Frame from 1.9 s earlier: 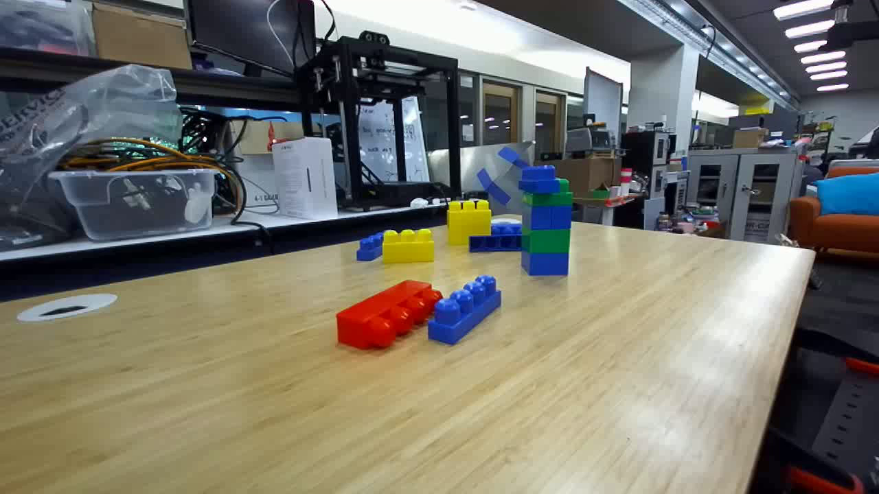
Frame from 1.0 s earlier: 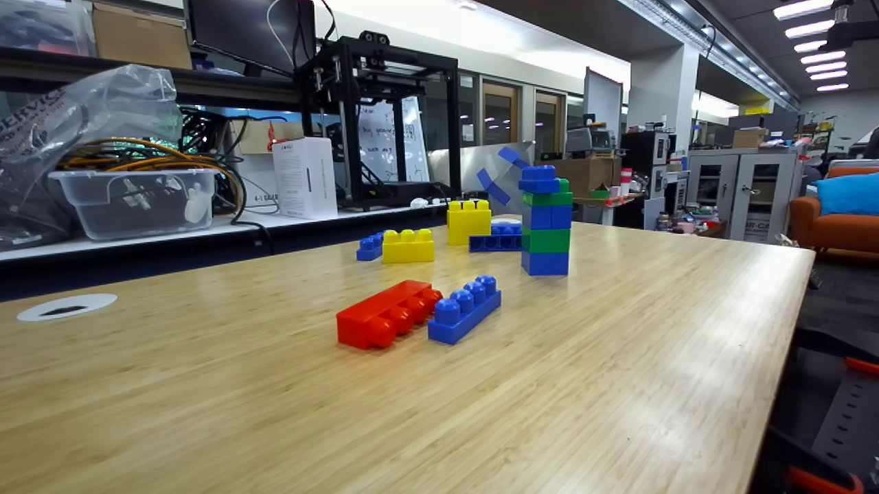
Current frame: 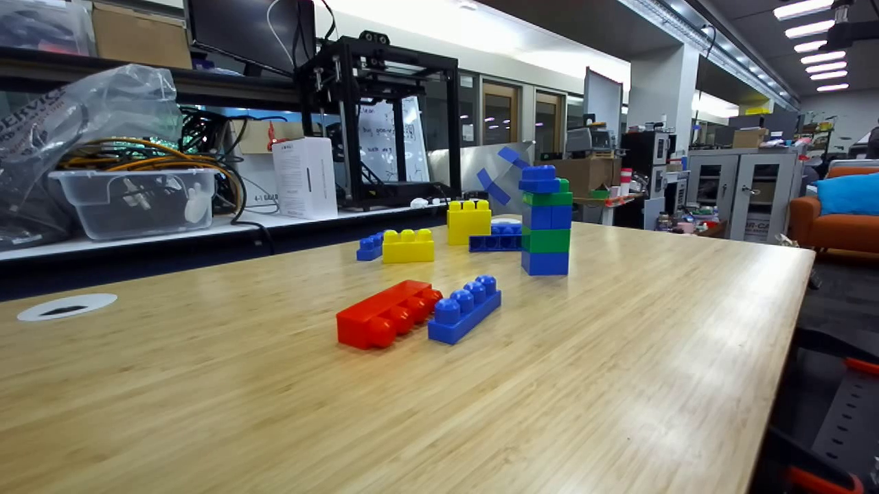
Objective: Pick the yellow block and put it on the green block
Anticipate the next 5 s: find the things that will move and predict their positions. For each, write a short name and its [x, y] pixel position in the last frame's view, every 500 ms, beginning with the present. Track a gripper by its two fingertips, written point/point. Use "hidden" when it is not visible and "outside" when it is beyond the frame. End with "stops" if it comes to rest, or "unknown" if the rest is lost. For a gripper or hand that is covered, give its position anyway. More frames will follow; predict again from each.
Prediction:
gripper: outside outside outside [503, 32]/[463, 12] [478, 65]/[444, 51] [478, 63]/[444, 48] [461, 65]/[425, 51] [434, 84]/[401, 73] [422, 131]/[401, 124] [424, 156]/[408, 149] [425, 162]/[410, 156]

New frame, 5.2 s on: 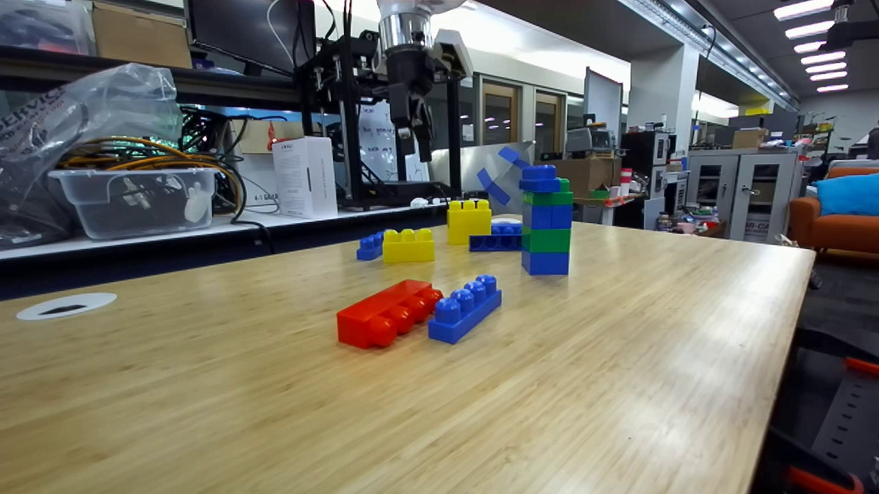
gripper: [425, 162]/[410, 156] [416, 190]/[402, 187] [407, 207]/[399, 205] [410, 211]/[409, 211] [407, 219]/[407, 221] [403, 219]/[402, 222] [402, 219]/[402, 222] [406, 229]/[406, 233] [409, 233]/[409, 236] [409, 235]/[409, 239] [408, 243]/[409, 245]

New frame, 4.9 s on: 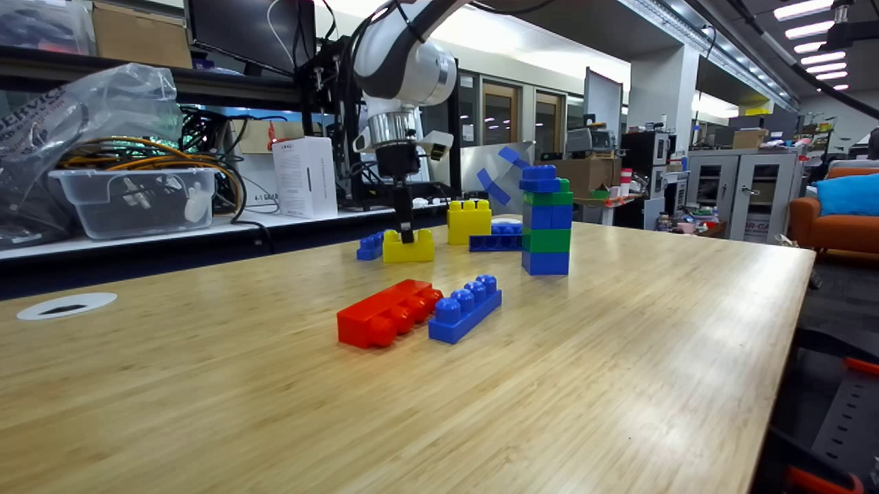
yellow three-stud block: [408, 247] [408, 247] [411, 231] [412, 209] [411, 175] [421, 161] [435, 152] [455, 143] [479, 133] [487, 133] [502, 105]
gripper: [409, 241]/[409, 243] [408, 243]/[408, 245] [413, 228]/[411, 229] [415, 208]/[408, 209] [413, 172]/[402, 170] [424, 160]/[411, 157] [441, 152]/[427, 149] [460, 143]/[445, 140] [486, 132]/[471, 129] [494, 134]/[479, 130] [494, 134]/[479, 130]

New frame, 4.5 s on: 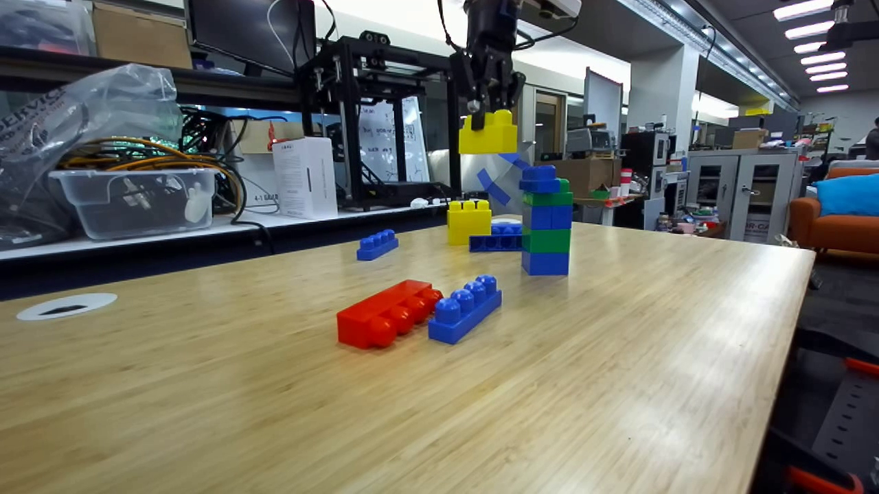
yellow three-stud block: [488, 133] [503, 103] [519, 73] [534, 53] [546, 72] [559, 91] [570, 107] [570, 123] [564, 140] [560, 147] [558, 155]
gripper: [494, 134]/[479, 130] [494, 134]/[479, 130] [506, 86]/[491, 80] [543, 54]/[528, 48] [561, 101]/[543, 99] [567, 97]/[548, 96] [579, 105]/[559, 104] [580, 123]/[560, 122] [572, 136]/[553, 135] [568, 146]/[549, 145] [565, 152]/[546, 151]

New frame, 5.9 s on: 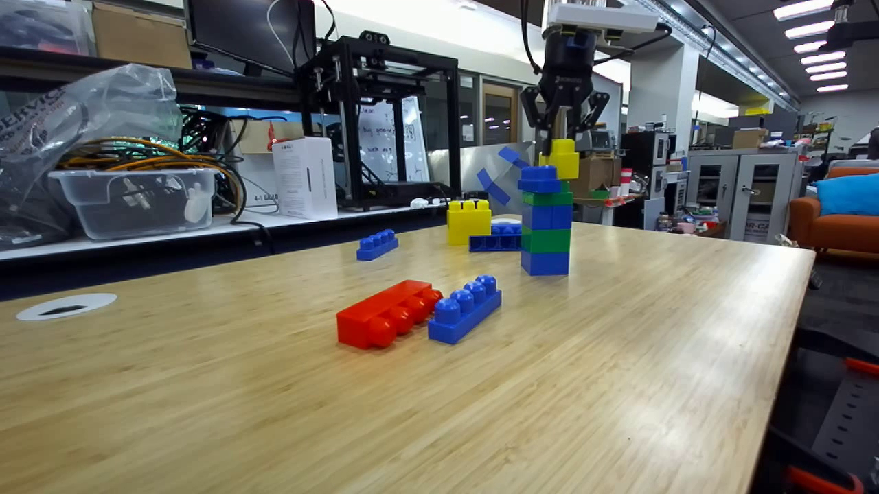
gripper: [567, 156]/[548, 155] [569, 161]/[550, 160] [567, 164]/[549, 162] [568, 166]/[550, 165] [569, 166]/[547, 164] [581, 160]/[535, 157] [576, 143]/[528, 138] [557, 100]/[525, 92] [553, 103]/[546, 102] [553, 111]/[552, 111] [564, 119]/[563, 119]

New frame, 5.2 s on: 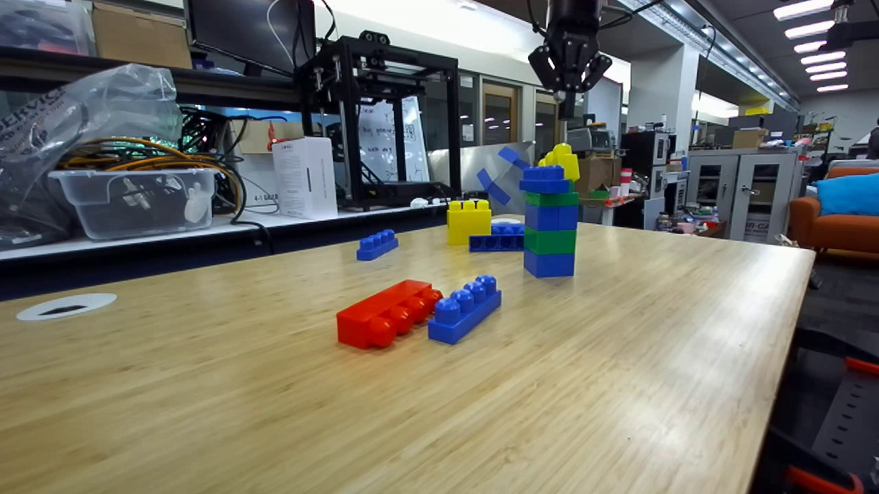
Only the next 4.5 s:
gripper: [566, 120]/[566, 119] [567, 132]/[566, 132] [564, 142]/[564, 142] [563, 141]/[563, 141] [563, 146]/[563, 145] [563, 148]/[563, 148] [565, 151]/[565, 151] [566, 153]/[566, 153] [565, 148]/[564, 148] [559, 121]/[558, 121]

